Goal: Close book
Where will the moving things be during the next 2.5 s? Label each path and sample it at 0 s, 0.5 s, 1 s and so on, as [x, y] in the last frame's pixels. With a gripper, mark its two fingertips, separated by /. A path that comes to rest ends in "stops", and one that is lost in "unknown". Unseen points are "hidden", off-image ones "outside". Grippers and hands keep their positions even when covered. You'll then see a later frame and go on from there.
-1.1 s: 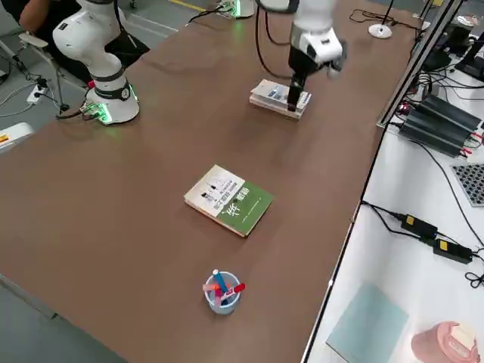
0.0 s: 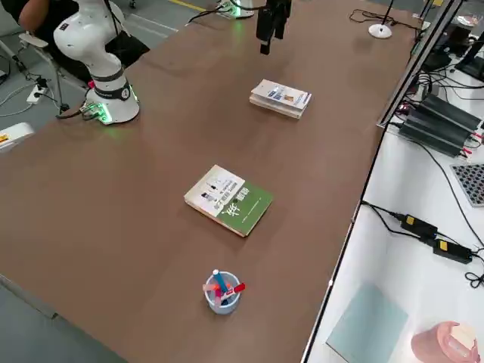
black robot gripper: [265, 54]/[279, 39] [251, 50]/[268, 35] [244, 52]/[262, 38] [242, 54]/[261, 39] [244, 55]/[262, 39] [246, 56]/[263, 39]

